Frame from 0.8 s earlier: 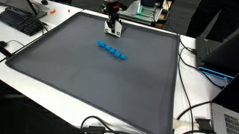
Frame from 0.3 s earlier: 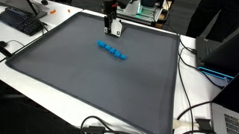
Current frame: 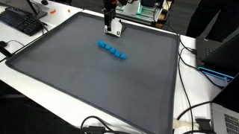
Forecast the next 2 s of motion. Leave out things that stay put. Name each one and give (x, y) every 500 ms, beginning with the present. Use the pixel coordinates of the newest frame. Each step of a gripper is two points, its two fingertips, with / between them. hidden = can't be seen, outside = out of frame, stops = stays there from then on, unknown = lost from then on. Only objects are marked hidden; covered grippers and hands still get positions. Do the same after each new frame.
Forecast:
gripper: (113, 25)/(110, 31) (111, 17)/(111, 24) (109, 11)/(112, 18) (106, 8)/(115, 15) (107, 9)/(119, 15)

